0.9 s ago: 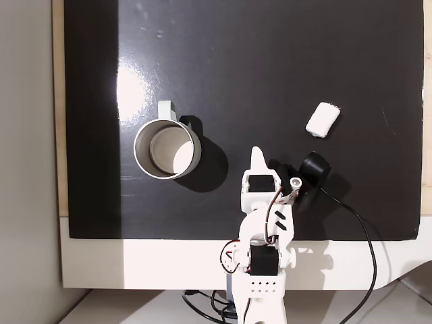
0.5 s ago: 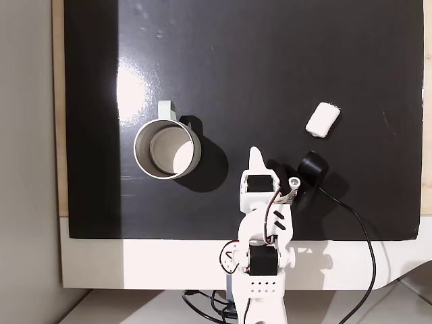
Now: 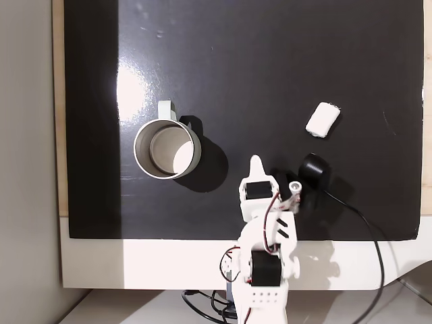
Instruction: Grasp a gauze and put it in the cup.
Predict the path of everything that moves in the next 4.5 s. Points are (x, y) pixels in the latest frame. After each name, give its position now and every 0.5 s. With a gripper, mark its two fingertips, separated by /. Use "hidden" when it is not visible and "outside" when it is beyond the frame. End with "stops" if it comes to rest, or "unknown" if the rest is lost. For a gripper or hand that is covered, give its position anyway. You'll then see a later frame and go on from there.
white gauze pad: (323, 119) (323, 119) (323, 119) (323, 119) (324, 120) (326, 121) hidden (246, 99) hidden hidden
gripper: (261, 158)/(261, 158) (304, 161)/(301, 153) (340, 157)/(318, 130) (343, 145)/(320, 119) (332, 139)/(310, 117) (322, 138)/(319, 135) (336, 120)/(333, 115) (256, 117)/(252, 112) (163, 161)/(158, 158) (163, 172)/(147, 162)

